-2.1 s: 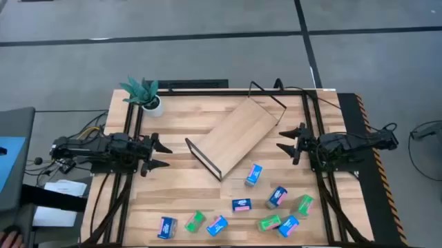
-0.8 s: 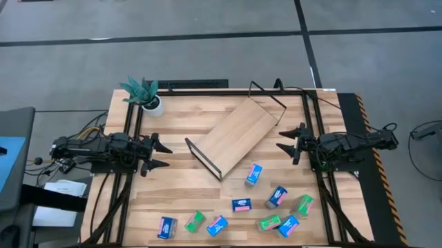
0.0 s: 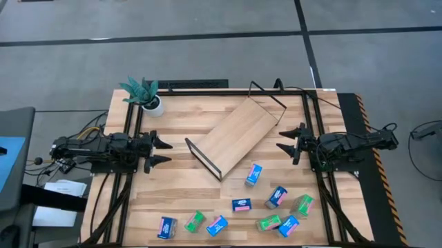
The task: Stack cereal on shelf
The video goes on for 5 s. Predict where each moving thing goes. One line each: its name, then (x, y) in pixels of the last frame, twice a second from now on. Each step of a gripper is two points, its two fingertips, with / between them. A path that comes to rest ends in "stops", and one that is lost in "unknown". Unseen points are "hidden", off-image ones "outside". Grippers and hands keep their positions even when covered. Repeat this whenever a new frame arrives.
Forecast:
robot's left gripper: (172, 148)/(171, 158) (171, 136)/(170, 137) (167, 125)/(164, 123) (168, 128)/(165, 127) (167, 126)/(166, 129) (168, 128)/(168, 130) (168, 130)/(170, 132) stops
robot's right gripper: (276, 144)/(279, 133) (276, 142)/(279, 133) (292, 124)/(291, 114) (290, 148)/(288, 131) (293, 179)/(287, 159) (284, 195)/(275, 177) (287, 204)/(276, 187) (289, 201)/(277, 186) (285, 200)/(275, 187) (283, 197)/(276, 187) (283, 191)/(278, 184)

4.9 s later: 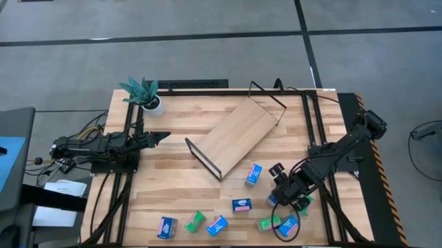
dark blue cereal box: (277, 196) (279, 172) (266, 129) (252, 107) (249, 106) stops
robot's right gripper: (283, 194)/(277, 186) (284, 175)/(280, 168) (277, 128)/(274, 121) (255, 107)/(252, 101) (255, 108)/(251, 102) (256, 106)/(252, 99) (256, 106)/(251, 97) (254, 105)/(249, 94) (254, 100)/(254, 89) (261, 104)/(261, 101) (259, 102)/(259, 102)

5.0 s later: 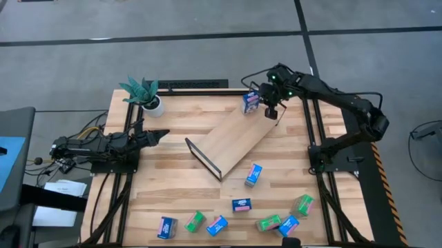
robot's left gripper: (166, 130)/(169, 130) (166, 129)/(169, 129) (166, 129)/(169, 129) (166, 129)/(169, 129) (166, 129)/(169, 129) (166, 129)/(169, 130) (168, 133)/(170, 134) (169, 135)/(171, 136) (172, 139)/(169, 143) (172, 146)/(168, 152) (172, 147)/(169, 152)
robot's right gripper: (259, 102)/(259, 102) (260, 101)/(260, 100) (258, 103)/(258, 102) (256, 99)/(256, 99) (257, 98)/(258, 97) (259, 102)/(259, 102) (267, 136)/(265, 128) (276, 173)/(275, 162) (260, 204)/(258, 188) (238, 211)/(237, 192) (240, 215)/(238, 196)

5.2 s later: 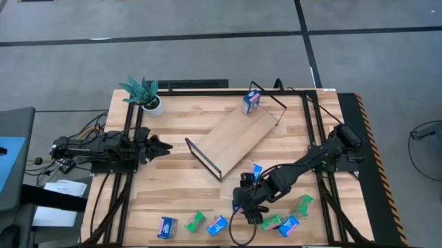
dark blue cereal box: (241, 205) (241, 205) (241, 205) (241, 204) (241, 203) (241, 197) (242, 191) (242, 185) (246, 157) (249, 130) (253, 125)
robot's left gripper: (172, 147)/(169, 152) (172, 147)/(170, 151) (172, 147)/(171, 151) (172, 148)/(171, 151) (172, 148)/(171, 152) (172, 148)/(172, 152) (172, 148)/(172, 152) (172, 148)/(172, 152) (172, 148)/(172, 152) (172, 145)/(172, 150) (171, 139)/(172, 143)
robot's right gripper: (241, 213)/(239, 194) (242, 213)/(239, 194) (242, 211)/(240, 192) (242, 209)/(240, 193) (242, 209)/(241, 194) (242, 207)/(241, 196) (238, 205)/(238, 197) (243, 185)/(241, 178) (239, 163)/(236, 155) (251, 131)/(248, 124) (255, 128)/(251, 122)

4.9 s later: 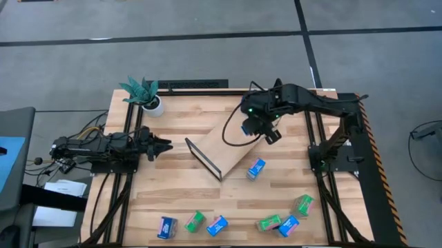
dark blue cereal box: (251, 127) (261, 117) (260, 116) (258, 117) (258, 116) (258, 114) stops
robot's left gripper: (171, 141)/(172, 146) (166, 128)/(170, 132) (163, 125)/(167, 127) stops
robot's right gripper: (254, 128)/(250, 122) (264, 119)/(260, 112) (263, 118)/(259, 112) (262, 117)/(258, 112) (263, 117)/(258, 109) (265, 114)/(259, 105) (263, 112)/(258, 102) (265, 109)/(260, 95) (265, 113)/(267, 105) (265, 117)/(266, 115) (263, 114)/(263, 114)

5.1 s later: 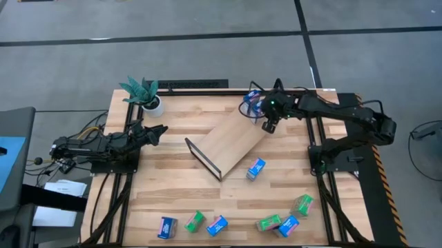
light blue cereal box: (256, 169) (256, 169) (256, 169) (256, 169) (256, 169) (256, 169) (256, 168) (248, 154) (238, 136) (232, 123) (231, 119)
robot's left gripper: (163, 125)/(167, 127) (164, 125)/(168, 128) (167, 129)/(170, 132) (168, 132)/(171, 135) (168, 133)/(171, 137) (168, 133)/(171, 137) (168, 133)/(171, 137) (168, 133)/(171, 137) (168, 133)/(171, 137) (167, 131)/(171, 135) (166, 130)/(170, 133)
robot's right gripper: (264, 113)/(264, 112) (264, 116)/(265, 115) (263, 152)/(263, 149) (262, 176)/(255, 161) (259, 177)/(252, 162) (260, 172)/(254, 160) (261, 171)/(256, 161) (258, 168)/(254, 161) (245, 140)/(241, 133) (240, 122)/(236, 116) (239, 120)/(235, 114)

